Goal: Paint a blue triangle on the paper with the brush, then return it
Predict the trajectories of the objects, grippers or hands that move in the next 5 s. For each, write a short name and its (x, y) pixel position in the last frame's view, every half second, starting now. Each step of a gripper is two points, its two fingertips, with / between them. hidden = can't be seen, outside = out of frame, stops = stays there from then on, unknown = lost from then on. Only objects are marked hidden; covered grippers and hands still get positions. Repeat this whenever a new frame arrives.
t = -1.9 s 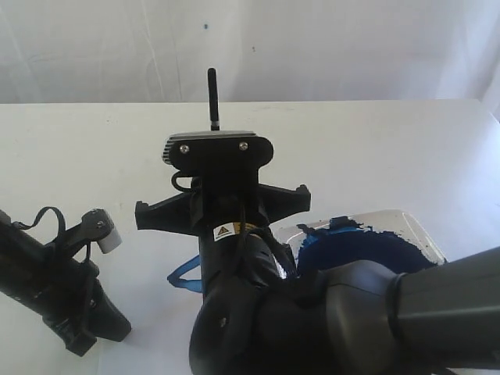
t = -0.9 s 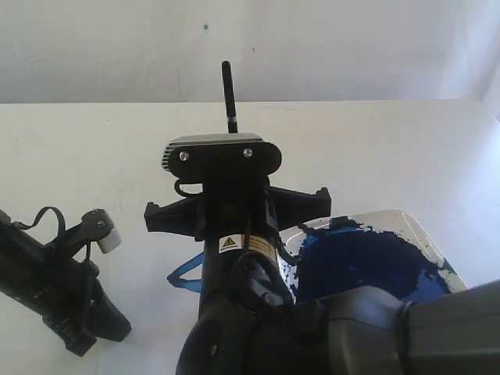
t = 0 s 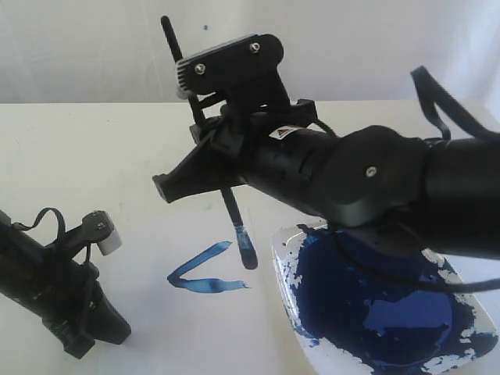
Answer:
black paintbrush: (208, 143) (188, 143) (148, 121) (172, 125) (195, 153) (202, 177) (198, 168) (185, 152) (171, 137) (170, 142) (174, 146)
robot's right gripper: (195, 135)/(205, 130) (175, 137)/(184, 130) (148, 108)/(157, 102) (156, 105)/(164, 100) (181, 139)/(189, 135) (186, 162)/(194, 157) (183, 155)/(191, 150) (172, 122)/(179, 117) (157, 128)/(164, 122) (158, 136)/(165, 131) (161, 136)/(168, 131)

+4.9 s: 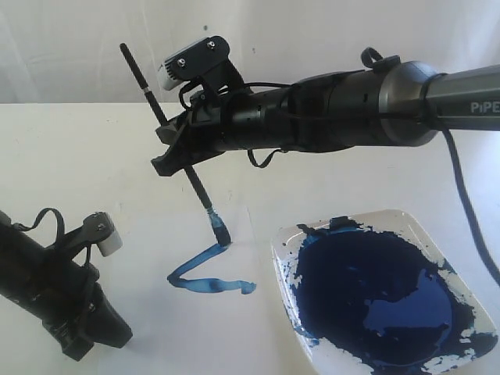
black paintbrush: (173, 145) (177, 148) (183, 150) (188, 152) (191, 153) (191, 154) (191, 155) (199, 162) (205, 167) (206, 173) (209, 174)
robot's right gripper: (161, 136)/(168, 131) (164, 138)/(171, 134) (170, 147)/(177, 143) (174, 142)/(181, 138) (185, 130)/(193, 126) (175, 117)/(183, 113) (176, 136)/(183, 133) (182, 147)/(189, 143) (193, 154)/(201, 150) stops

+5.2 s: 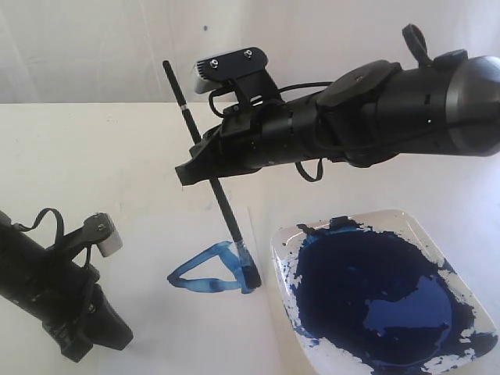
black paintbrush: (210, 174) (210, 140) (219, 91) (309, 87) (367, 92) (394, 137) (399, 209) (400, 240) (397, 243) (395, 246) (394, 245)
robot's left gripper: (128, 341)/(129, 343) (133, 335)/(134, 337) (102, 251)/(103, 252) (80, 228)/(82, 230) (87, 213)/(89, 215) (89, 211)/(91, 212) (92, 207)/(94, 209) stops
robot's right gripper: (196, 155)/(203, 151) (197, 122)/(205, 118) (197, 57)/(207, 52) (291, 44)/(302, 40) (387, 32)/(397, 34) (439, 73)/(447, 79) (415, 169)/(424, 175) (410, 206)/(418, 212) (406, 210)/(414, 216) (402, 217)/(410, 223) (404, 212)/(411, 218)

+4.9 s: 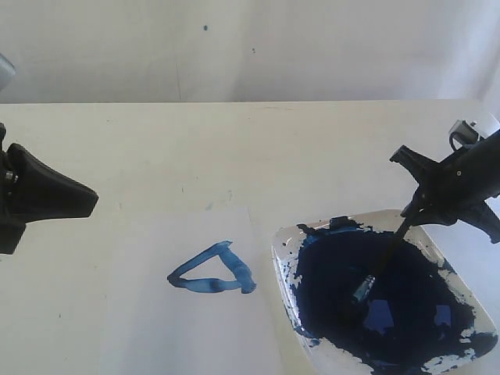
robot's right gripper: (404, 213)/(411, 219) (405, 211)/(412, 217) (400, 201)/(422, 218) (466, 171)/(466, 171) (496, 119)/(496, 119) outside outside outside outside outside outside

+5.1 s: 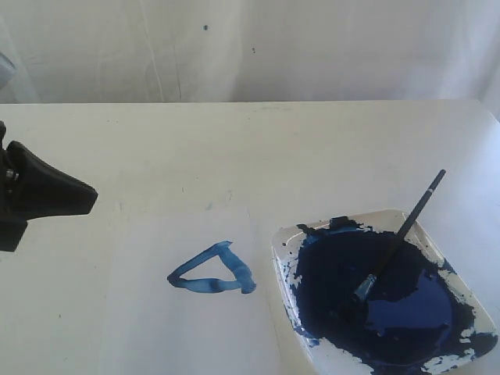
robot's left gripper: (91, 201)/(93, 202) (91, 199)/(93, 200) (91, 197)/(93, 198) (91, 196)/(93, 197) (91, 196)/(93, 197) (91, 196)/(93, 197) (91, 196)/(93, 197) (91, 195)/(93, 197) outside outside outside

